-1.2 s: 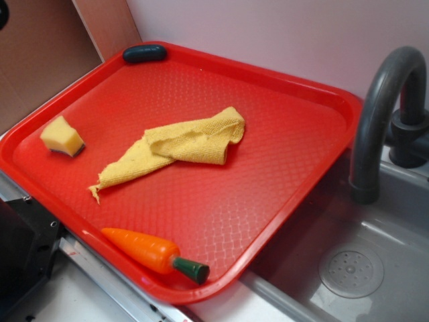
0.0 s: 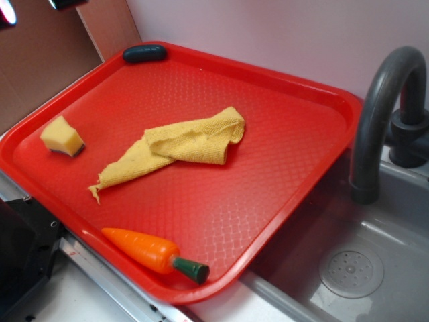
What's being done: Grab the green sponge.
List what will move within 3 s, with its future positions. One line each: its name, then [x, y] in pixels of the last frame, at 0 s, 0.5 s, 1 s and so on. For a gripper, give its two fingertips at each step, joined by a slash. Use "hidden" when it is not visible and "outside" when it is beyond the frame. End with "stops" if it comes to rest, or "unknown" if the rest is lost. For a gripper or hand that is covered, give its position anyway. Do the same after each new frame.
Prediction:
yellow sponge with dark green scourer: [62, 137] [62, 137] [62, 137] [62, 137] [67, 129] [72, 120] [76, 115]
robot's right gripper: [13, 19]/[71, 1] [19, 62]/[65, 30] [41, 102]/[77, 74] [36, 134]/[73, 107] [54, 152]/[89, 125] [58, 154]/[81, 137] [63, 84]/[89, 71]

